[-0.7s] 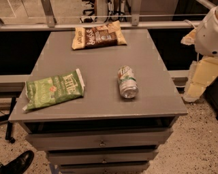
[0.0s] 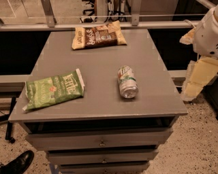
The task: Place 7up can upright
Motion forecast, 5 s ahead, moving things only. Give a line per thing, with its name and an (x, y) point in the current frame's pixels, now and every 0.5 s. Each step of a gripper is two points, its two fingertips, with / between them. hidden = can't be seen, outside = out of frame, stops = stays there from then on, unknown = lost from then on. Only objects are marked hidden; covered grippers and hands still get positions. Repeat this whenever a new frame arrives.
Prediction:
7up can: (128, 82) (128, 82) (128, 82) (128, 82) (128, 82) (126, 82) (122, 83) (121, 70) (119, 56) (121, 48) (129, 51)
robot gripper: (185, 99)/(181, 41) (159, 91)/(167, 42) (133, 84)/(153, 42) (119, 82)/(146, 48) (106, 80)/(138, 54) (105, 80)/(137, 67) (111, 79)/(127, 72) (109, 63)/(123, 56) (108, 47)/(120, 40) (111, 37)/(120, 30) (118, 42)/(127, 34)

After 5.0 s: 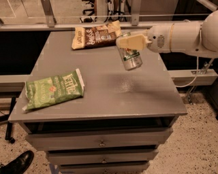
7up can: (129, 51) (126, 53) (124, 54) (122, 53) (120, 51) (121, 55) (123, 59) (126, 63) (128, 65) (130, 66) (130, 66)
robot gripper: (118, 42)/(127, 34) (115, 48)/(125, 34) (113, 50)/(123, 33) (112, 49)/(121, 33) (110, 49)/(119, 31) (113, 53)/(121, 36) (116, 58)/(124, 41) (119, 61)/(126, 45) (122, 63)/(129, 48) (125, 67)/(132, 49) (136, 74)/(148, 43)

